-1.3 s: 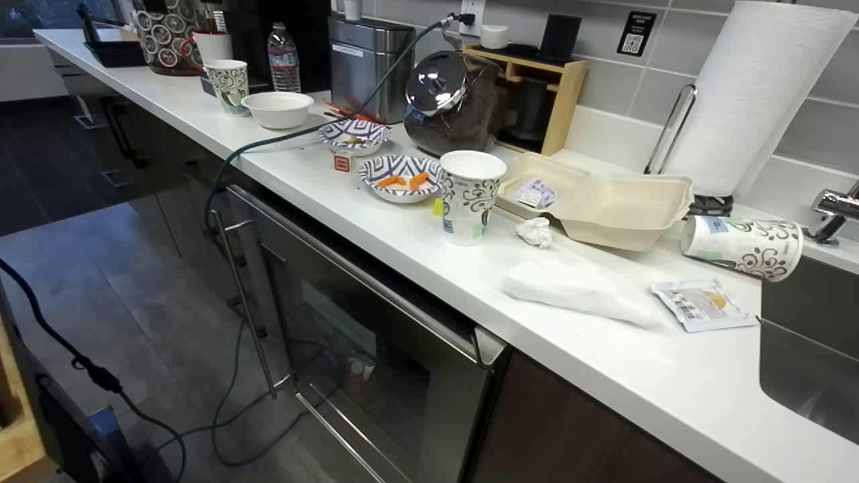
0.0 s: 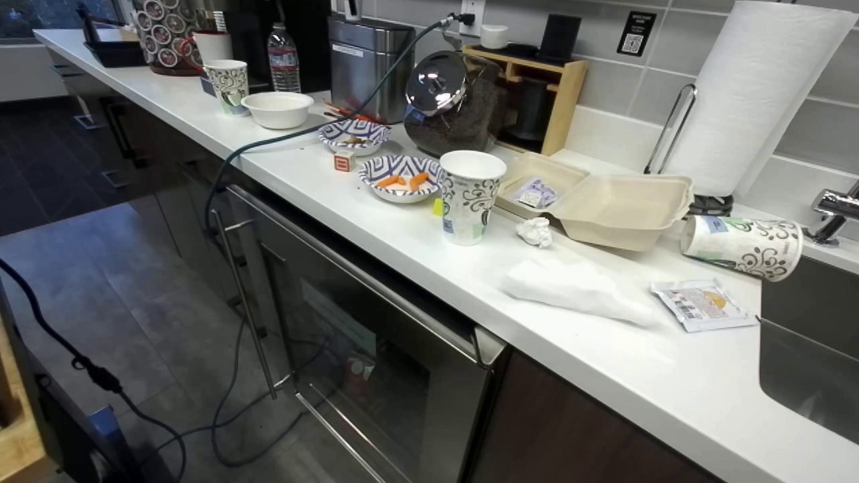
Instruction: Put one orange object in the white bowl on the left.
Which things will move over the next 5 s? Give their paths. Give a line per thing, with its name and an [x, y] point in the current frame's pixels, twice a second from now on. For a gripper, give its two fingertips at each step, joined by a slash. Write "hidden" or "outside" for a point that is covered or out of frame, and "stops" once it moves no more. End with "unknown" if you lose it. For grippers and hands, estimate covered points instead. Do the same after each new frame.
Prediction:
orange baby carrot: [413, 184] [413, 184] [413, 184] [413, 184] [413, 184] [413, 183] [411, 182] [385, 158] [330, 108] [275, 58] [259, 46]
gripper: [353, 17]/[285, 24] [369, 40]/[306, 42] [406, 107]/[348, 104] [430, 153]/[378, 148] [431, 182]/[396, 177] [417, 190]/[409, 189] [420, 194]/[399, 190] [416, 188]/[408, 187] [382, 119]/[373, 118] [279, 56]/[270, 52] [262, 49]/[253, 45]

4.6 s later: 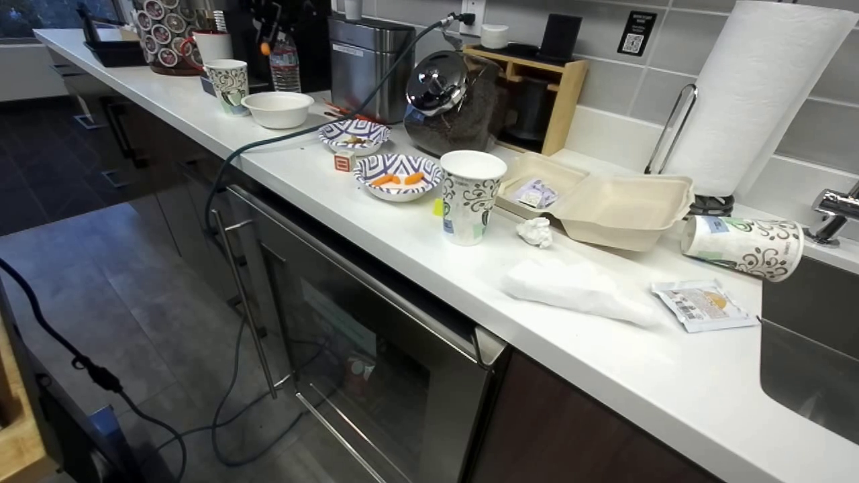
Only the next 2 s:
orange baby carrot: [264, 48] [259, 48] [277, 76] hidden hidden
gripper: [268, 51]/[259, 47] [262, 48]/[253, 44] [282, 75]/[275, 72] [290, 103]/[283, 101] [294, 92]/[266, 84]

